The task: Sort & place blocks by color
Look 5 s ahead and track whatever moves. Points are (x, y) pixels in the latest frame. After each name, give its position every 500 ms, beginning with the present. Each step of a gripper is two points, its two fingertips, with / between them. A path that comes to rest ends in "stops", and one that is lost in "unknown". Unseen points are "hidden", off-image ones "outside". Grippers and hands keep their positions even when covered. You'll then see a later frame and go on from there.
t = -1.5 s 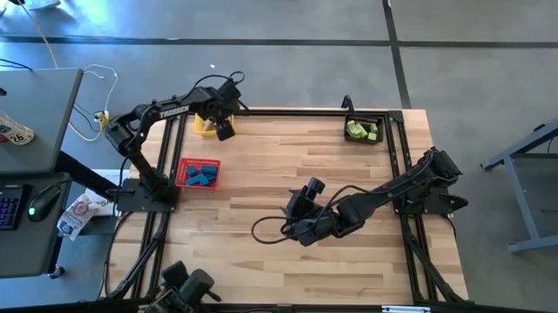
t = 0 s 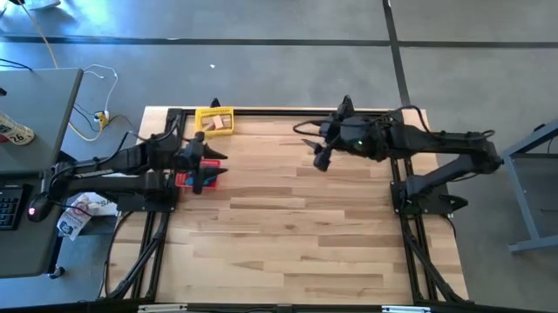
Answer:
robot's left gripper: (228, 158)/(229, 169) (217, 165)/(217, 176) stops
robot's right gripper: (302, 139)/(309, 124) (326, 153)/(333, 140) (338, 162)/(343, 150) (345, 164)/(349, 152) (345, 166)/(348, 155) (343, 172)/(348, 163) stops

